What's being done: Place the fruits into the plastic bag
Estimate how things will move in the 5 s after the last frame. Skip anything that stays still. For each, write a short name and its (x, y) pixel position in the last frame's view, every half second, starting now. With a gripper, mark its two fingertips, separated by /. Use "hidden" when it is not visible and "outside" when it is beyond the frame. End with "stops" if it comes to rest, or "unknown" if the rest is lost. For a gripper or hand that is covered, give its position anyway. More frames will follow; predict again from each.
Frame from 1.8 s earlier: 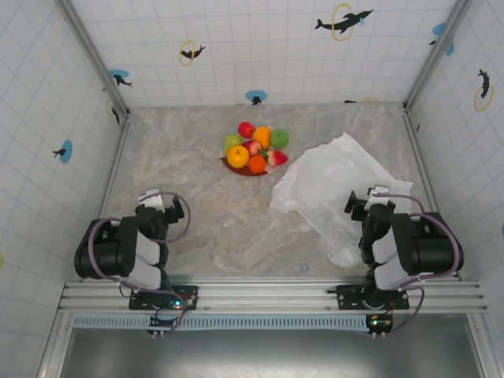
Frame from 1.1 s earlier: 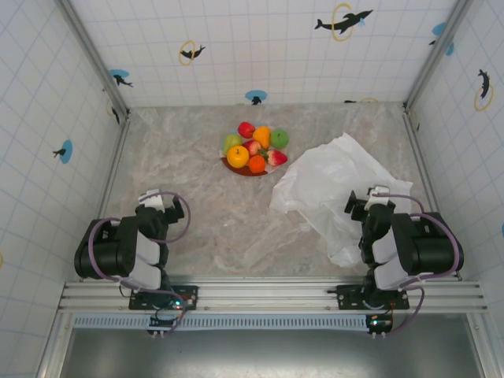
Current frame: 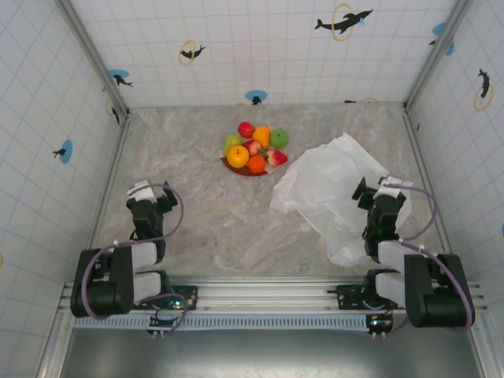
white plastic bag: (343, 197) (343, 197) (343, 197) (343, 197) (343, 197) (338, 196) (337, 198) (337, 198) (333, 193) (332, 195) (336, 195)
robot's left gripper: (140, 191)/(166, 183) (152, 163)/(173, 151) (231, 182)/(252, 182) (268, 199)/(291, 207) (285, 200)/(290, 202) (279, 184)/(279, 184) (279, 186)/(279, 186) (279, 187)/(279, 187) (266, 174)/(282, 170) (250, 204)/(271, 210) (270, 201)/(287, 205)
robot's right gripper: (364, 178)/(392, 187) (366, 147)/(394, 158) (314, 166)/(342, 165) (318, 180)/(346, 179) (321, 180)/(350, 180) (315, 188)/(342, 179) (313, 213)/(334, 198) (326, 203)/(334, 197) (337, 173)/(338, 173) stops

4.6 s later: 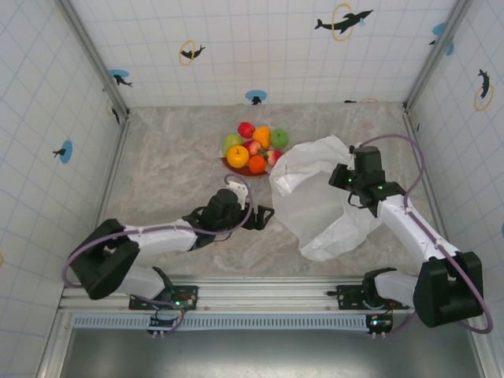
white plastic bag: (332, 196) (337, 194) (342, 193) (346, 195) (344, 192) stops
yellow-orange apple: (238, 156) (238, 156) (238, 156) (238, 156) (238, 156) (238, 156) (238, 156) (238, 156) (237, 157) hidden (287, 209)
robot's left gripper: (252, 206)/(273, 211) (276, 200)/(290, 204) (295, 197)/(295, 197) (294, 198)/(300, 199) (267, 185)/(284, 190) (226, 153)/(246, 150) (224, 152)/(248, 150) (226, 154)/(249, 152) (228, 157)/(247, 155) (219, 161)/(238, 158) (267, 203)/(285, 211)
robot's right gripper: (333, 172)/(334, 172) (338, 169)/(338, 170) (360, 147)/(361, 147) (360, 160)/(360, 160) (354, 156)/(354, 156) (348, 155)/(349, 155) (349, 160)/(350, 161) (349, 161)/(350, 161) (348, 162)/(349, 162) (347, 165)/(347, 165) (342, 166)/(343, 166)

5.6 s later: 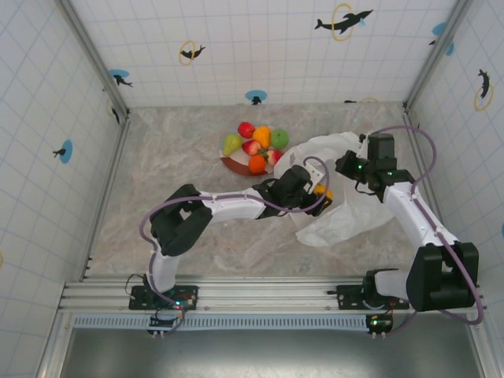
white plastic bag: (337, 189) (330, 195) (328, 198) (331, 198) (333, 198) (334, 198) (335, 196) (346, 184) (344, 188) (340, 190) (340, 190)
yellow-orange apple: (321, 195) (319, 191) (321, 189) (327, 189) (332, 188) (335, 187) (335, 187) (339, 187) (348, 180) (343, 180) (343, 180)
robot's left gripper: (314, 191)/(330, 203) (318, 181)/(334, 193) (319, 184)/(337, 195) (307, 182)/(327, 194) (282, 199)/(299, 213) (265, 206)/(282, 209) (284, 210)/(288, 210) (304, 198)/(304, 198) (298, 199)/(303, 200) (262, 179)/(280, 183) (244, 164)/(267, 165)
robot's right gripper: (336, 161)/(336, 162) (329, 164)/(329, 164) (328, 169)/(329, 169) (334, 171)/(334, 171) (336, 173)/(336, 174) (336, 172)/(336, 172) (338, 168)/(338, 168) (356, 153)/(357, 154) (356, 157)/(356, 158) (352, 157)/(353, 158) (351, 156)/(351, 156)

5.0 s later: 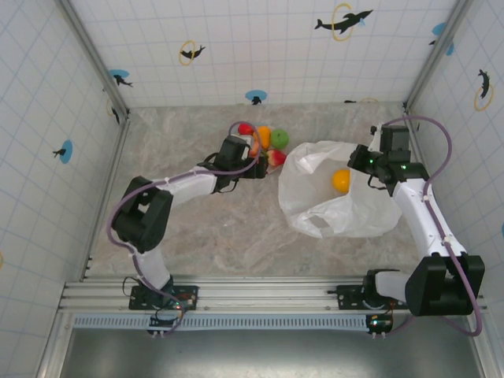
small orange: hidden hidden hidden hidden (296, 197) (315, 197) (322, 196) (328, 196) (333, 197) stops
robot's left gripper: (244, 164)/(267, 165) (249, 163)/(269, 165) (251, 165)/(265, 167) (250, 184)/(263, 188) (296, 192)/(307, 200) (309, 196)/(320, 206) (321, 188)/(333, 198) (329, 192)/(345, 202) (305, 194)/(321, 206) (269, 207)/(284, 217) (269, 204)/(286, 207)
robot's right gripper: (351, 156)/(351, 156) (350, 156)/(351, 156) (350, 158)/(350, 159) (348, 159)/(348, 159) (342, 161)/(343, 161) (332, 156)/(332, 156) (329, 167)/(330, 167) (329, 165)/(329, 165) (335, 167)/(335, 168) stops

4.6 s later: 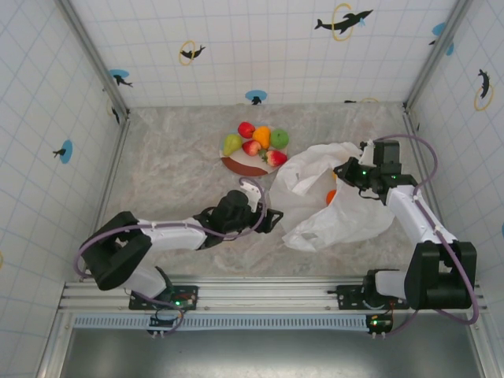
white plastic bag: (332, 196) (336, 195) (339, 194) (342, 192) (343, 189) (338, 191) (332, 191) stops
robot's left gripper: (266, 207)/(282, 214) (272, 204)/(288, 206) (277, 208)/(291, 209) (297, 207)/(297, 207) (310, 193)/(310, 193) (288, 197)/(297, 200) (246, 168)/(263, 168) (221, 143)/(242, 142) (219, 137)/(242, 140) (224, 140)/(243, 143) (222, 142)/(238, 144)
robot's right gripper: (334, 170)/(334, 170) (339, 170)/(339, 170) (343, 169)/(344, 169) (351, 166)/(351, 167) (365, 159)/(365, 159) (357, 157)/(357, 158) (354, 158)/(354, 159) (353, 158)/(353, 158) stops

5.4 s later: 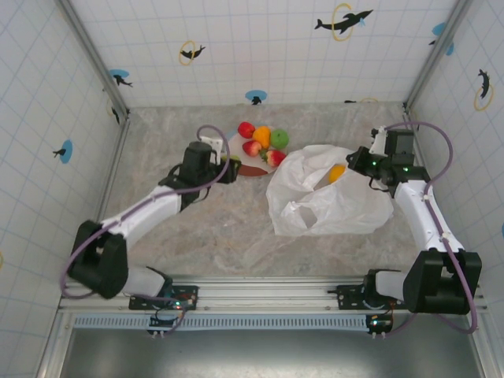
green pear: (229, 165) (271, 204) (300, 197) (312, 199) hidden hidden hidden hidden (324, 206) hidden hidden
robot's left gripper: (224, 162)/(240, 163) (267, 199)/(280, 207) (298, 190)/(309, 199) (319, 197)/(331, 204) (318, 196)/(334, 205) (298, 196)/(313, 207) (277, 193)/(292, 207) (239, 154)/(260, 158) (237, 144)/(258, 151) (242, 144)/(260, 155) (244, 147)/(260, 158)
robot's right gripper: (346, 157)/(347, 157) (339, 158)/(339, 158) (328, 168)/(328, 168) (326, 164)/(326, 165) (334, 167)/(334, 167) (335, 171)/(335, 171) (335, 171)/(336, 171) stops

